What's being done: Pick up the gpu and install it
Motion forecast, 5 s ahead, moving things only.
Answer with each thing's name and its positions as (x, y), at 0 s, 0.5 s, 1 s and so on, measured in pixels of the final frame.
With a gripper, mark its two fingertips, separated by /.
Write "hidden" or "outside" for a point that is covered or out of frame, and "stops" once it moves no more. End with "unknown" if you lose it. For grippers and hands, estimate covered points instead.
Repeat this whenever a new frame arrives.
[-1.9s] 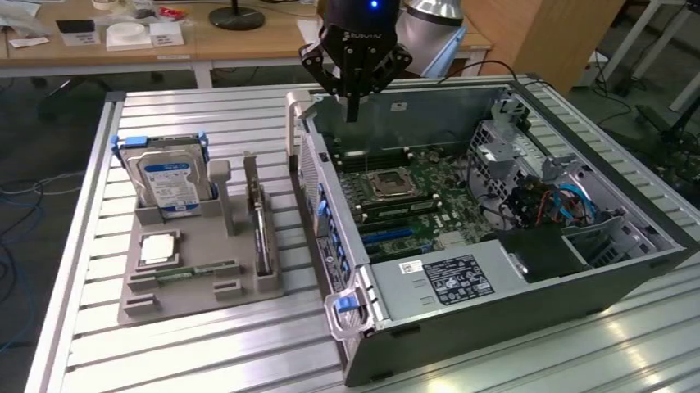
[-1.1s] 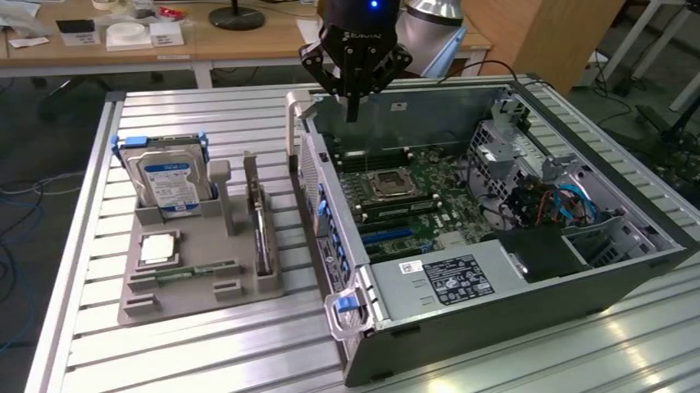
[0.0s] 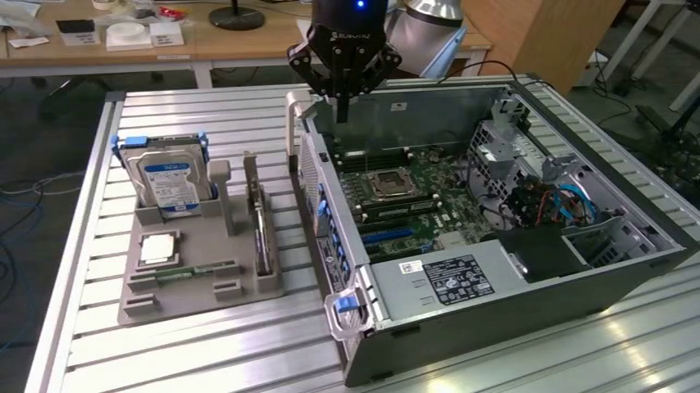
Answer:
gripper: (339, 119)/(338, 119) (333, 120)/(332, 120) (326, 121)/(325, 121) (318, 121)/(318, 121) (312, 122)/(311, 122) (311, 122)/(311, 122) (309, 122)/(309, 122) (306, 122)/(306, 122) stops

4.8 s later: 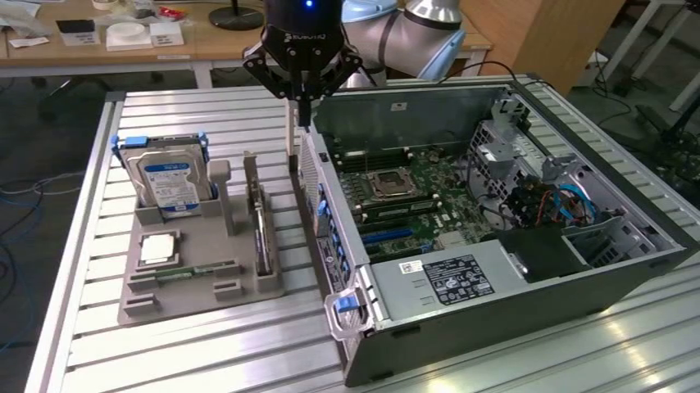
gripper: (303, 123)/(302, 123) (300, 123)/(300, 123) (295, 123)/(294, 123) (288, 124)/(288, 124) (282, 125)/(281, 125) (274, 125)/(274, 125) (269, 126)/(269, 126) (263, 126)/(263, 126) (255, 127)/(254, 127) (251, 128)/(251, 128) (251, 131)/(251, 131)

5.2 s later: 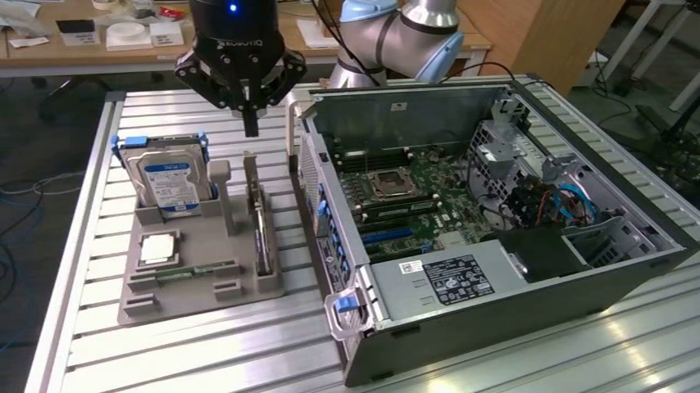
gripper: (252, 134)/(251, 134) (252, 141)/(252, 141) (253, 148)/(252, 148) (253, 155)/(253, 155) (251, 159)/(251, 159) (250, 159)/(249, 159) (249, 159)/(249, 159) (249, 159)/(249, 159) (249, 159)/(249, 159) (257, 159)/(241, 160) (264, 158)/(234, 160)

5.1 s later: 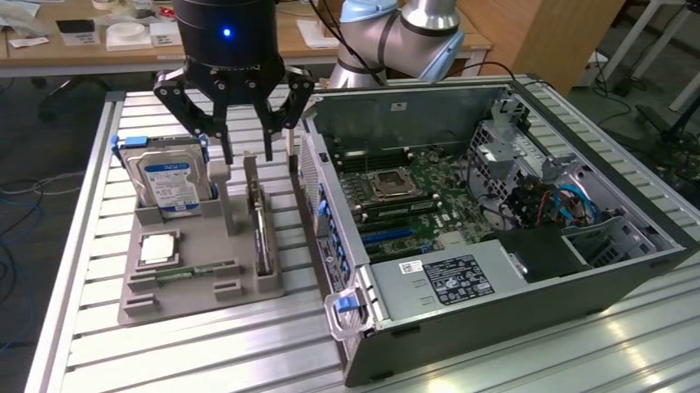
gripper: (265, 157)/(233, 160) (267, 157)/(231, 160) (267, 160)/(232, 163) (267, 166)/(233, 169) (268, 172)/(234, 175) (268, 178)/(235, 181) (268, 181)/(235, 184) (268, 181)/(235, 184) (269, 182)/(235, 185) (269, 186)/(236, 189) (269, 190)/(237, 193)

